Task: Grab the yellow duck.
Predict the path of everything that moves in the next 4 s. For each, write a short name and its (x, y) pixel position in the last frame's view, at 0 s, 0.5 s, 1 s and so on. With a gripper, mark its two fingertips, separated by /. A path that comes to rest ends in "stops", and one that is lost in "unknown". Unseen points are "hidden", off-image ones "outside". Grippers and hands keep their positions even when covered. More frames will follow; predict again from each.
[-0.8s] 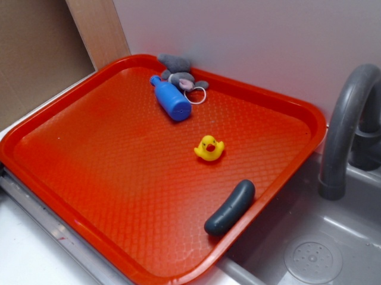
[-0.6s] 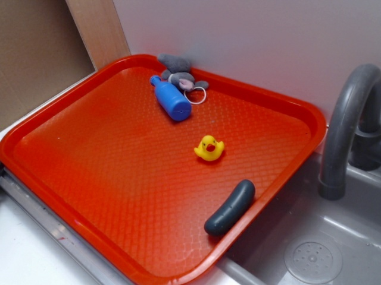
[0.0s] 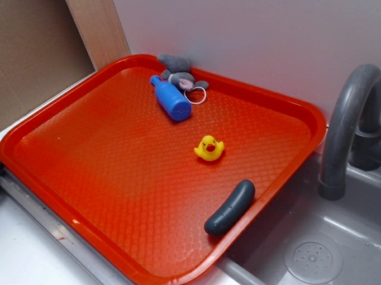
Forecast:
robot's right gripper: outside (34, 23)/(63, 24) (126, 60)/(161, 70) (186, 105)/(220, 124) (195, 138)/(226, 164) (198, 149)/(226, 175) (199, 156)/(220, 174) (130, 102)/(149, 110) (43, 41)/(63, 44)

